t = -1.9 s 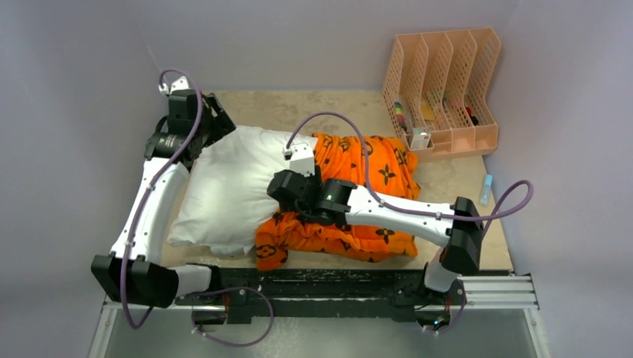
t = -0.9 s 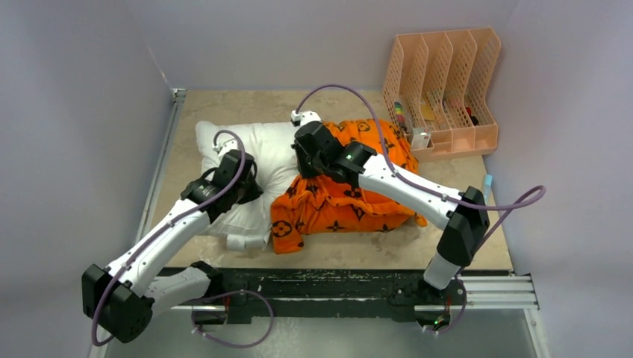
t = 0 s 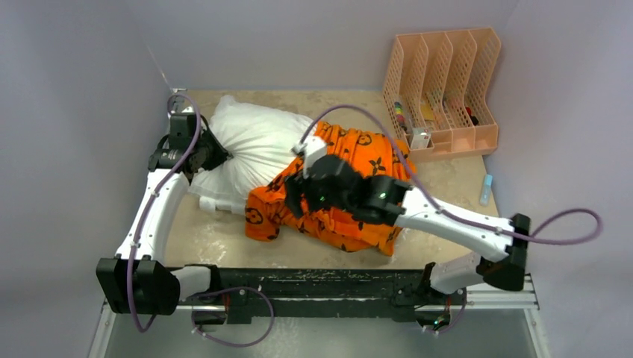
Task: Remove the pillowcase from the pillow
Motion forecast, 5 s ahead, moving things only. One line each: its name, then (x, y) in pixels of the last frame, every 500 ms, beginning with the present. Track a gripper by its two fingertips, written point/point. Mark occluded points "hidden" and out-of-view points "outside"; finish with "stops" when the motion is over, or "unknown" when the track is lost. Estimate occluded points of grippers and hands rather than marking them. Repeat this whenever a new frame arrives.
white pillow: (295, 172) (295, 172) (295, 172) (299, 184) (305, 198) (300, 182) (295, 161) (297, 158) (295, 156) (285, 158) (281, 159)
orange patterned pillowcase: (339, 192) (340, 190) (340, 190) (356, 193) (375, 197) (370, 182) (355, 165) (354, 166) (342, 173) (329, 178) (330, 182)
robot's left gripper: (228, 156)/(229, 155) (228, 156)/(229, 155) (229, 155)/(230, 155) (218, 142)/(219, 141) (191, 121)/(205, 108) (266, 164)/(290, 165) (262, 179)/(294, 179) (279, 167)/(280, 167) (256, 155)/(257, 154) (234, 155)/(236, 155) (231, 157)/(233, 156)
robot's right gripper: (287, 199)/(309, 185) (268, 213)/(291, 188) (280, 215)/(292, 191) (322, 207)/(322, 207) (354, 223)/(354, 223) (339, 187)/(339, 187) (320, 168)/(320, 167) (326, 171)/(327, 171) (341, 190)/(354, 186) (367, 186)/(393, 193) (400, 191)/(400, 191)

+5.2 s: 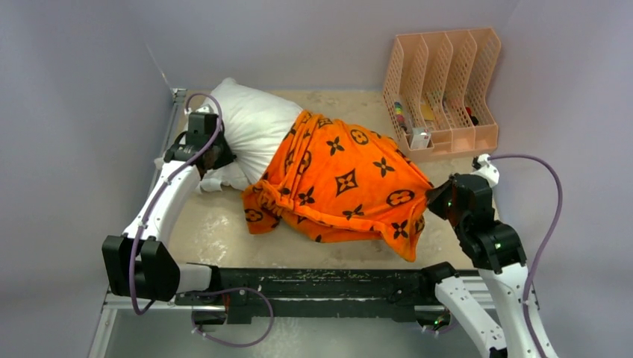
orange patterned pillowcase: (336, 182) (323, 186) (323, 186) (333, 193) (329, 194) (337, 183) (323, 194) stops
robot's left gripper: (229, 158)/(231, 157) (229, 161)/(231, 160) (230, 163)/(232, 162) (234, 165)/(236, 164) (235, 165)/(236, 164) (240, 162)/(241, 161) (229, 161)/(230, 160) (221, 164)/(236, 156) (203, 179)/(220, 165) (226, 187)/(236, 168) (243, 176)/(246, 168)
robot's right gripper: (430, 191)/(430, 192) (383, 173)/(408, 182) (390, 166)/(390, 166) (431, 170)/(434, 173) (356, 179)/(372, 186) (421, 173)/(421, 173) (377, 177)/(392, 178) (306, 236)/(323, 215) (310, 217)/(317, 211) (313, 212)/(313, 212) (311, 214)/(311, 214)

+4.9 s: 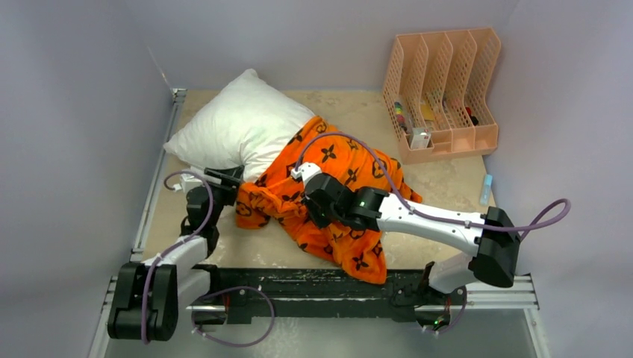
white pillow: (275, 162) (279, 160) (287, 157) (288, 156) (276, 161) (278, 160) (283, 162) (280, 165) (274, 170) stops
orange patterned pillowcase: (324, 197) (322, 196) (322, 194) (320, 193) (318, 203) (326, 203) (328, 207) (323, 208) (320, 212) stops
robot's left gripper: (240, 182)/(245, 168) (236, 140)/(237, 139) (240, 136)/(241, 135) (238, 134)/(239, 133) (233, 155)/(234, 154) (230, 159)/(231, 158) (239, 156)/(240, 155) (219, 165)/(220, 164) (217, 168)/(218, 167) (214, 172)/(215, 171) (207, 170)/(213, 163)
robot's right gripper: (311, 215)/(311, 215) (310, 217)/(310, 217) (321, 260)/(321, 259) (333, 248)/(342, 239) (256, 197)/(271, 183) (280, 209)/(280, 209) (305, 241)/(305, 241) (353, 177)/(377, 171) (372, 189)/(372, 189) (419, 198)/(419, 198) (393, 174)/(406, 184)

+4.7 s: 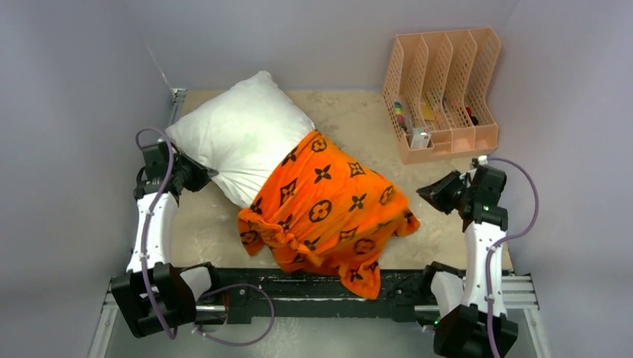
white pillow: (272, 169) (272, 173) (271, 175) (269, 176) (254, 178) (252, 178) (251, 178) (250, 179) (248, 180) (245, 182) (243, 186)
orange patterned pillowcase: (322, 212) (316, 214) (316, 215) (317, 217) (308, 207) (308, 206) (310, 206) (311, 206) (310, 212) (312, 208) (313, 207)
robot's left gripper: (213, 173)/(214, 172) (190, 159)/(204, 145) (279, 114)/(304, 114) (287, 137)/(291, 138) (244, 131)/(245, 131) (243, 132)/(244, 132) (245, 132)/(246, 132) (243, 133)/(244, 132) (241, 135)/(242, 135) (241, 138)/(243, 137) (240, 141)/(241, 140)
robot's right gripper: (418, 190)/(420, 192) (367, 174)/(383, 180) (368, 185)/(368, 185) (374, 187)/(374, 187) (413, 190)/(413, 190) (355, 163)/(370, 170) (368, 175)/(368, 175) (361, 160)/(374, 165) (265, 161)/(281, 156) (352, 176)/(352, 176) (314, 138)/(335, 136)

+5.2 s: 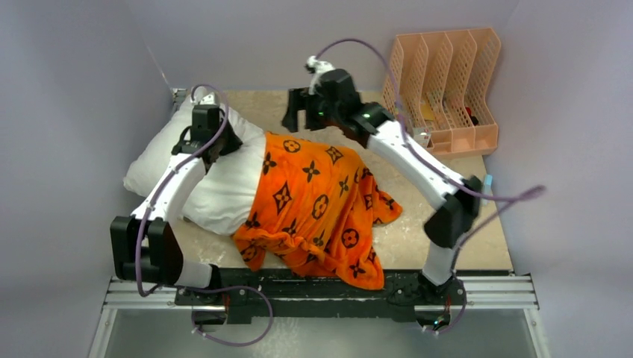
white pillow: (242, 187) (244, 198) (246, 199) (250, 200) (250, 195) (247, 167) (249, 157) (251, 152) (251, 150) (251, 148) (252, 143)
orange patterned pillowcase: (314, 208) (320, 228) (321, 229) (320, 230) (318, 224) (322, 196) (318, 192) (319, 186) (319, 180) (318, 176) (318, 167)
robot's left gripper: (239, 144)/(241, 144) (242, 156)/(243, 156) (244, 155)/(252, 151) (209, 160)/(229, 147) (186, 186)/(206, 168) (217, 211)/(235, 193) (239, 179)/(240, 177) (233, 162)/(234, 161) (235, 158)/(236, 157) stops
robot's right gripper: (282, 125)/(307, 120) (317, 161)/(317, 161) (336, 168)/(339, 168) (294, 222)/(308, 196) (287, 206)/(290, 199) (294, 172)/(298, 168) (295, 185)/(309, 172) (298, 206)/(315, 187) (299, 225)/(311, 200) (308, 243)/(324, 219) (329, 202)/(329, 202)

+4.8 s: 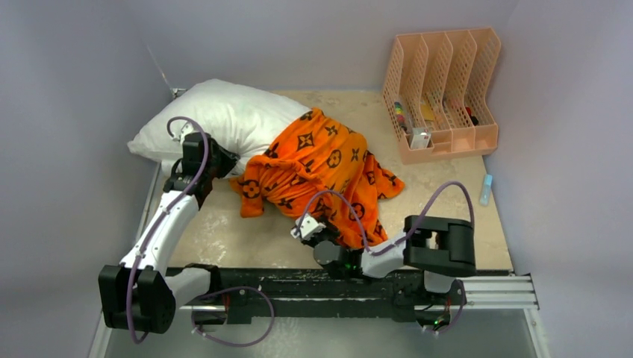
white pillow: (251, 148) (253, 137) (255, 137) (255, 144) (255, 145) (257, 145) (263, 140) (264, 139) (263, 139) (264, 143) (264, 146)
orange patterned pillowcase: (318, 176) (317, 154) (321, 155) (317, 167) (315, 177) (316, 180) (329, 172) (331, 174) (332, 178) (339, 178) (344, 180)
robot's right gripper: (311, 219)/(317, 213) (373, 191)/(373, 191) (417, 180)/(417, 180) (367, 179)/(391, 173) (321, 226)/(346, 201) (306, 214)/(330, 197) (367, 192)/(367, 192) (347, 179)/(368, 174) (304, 183)/(306, 183) (372, 179)/(372, 179) (317, 191)/(338, 181)

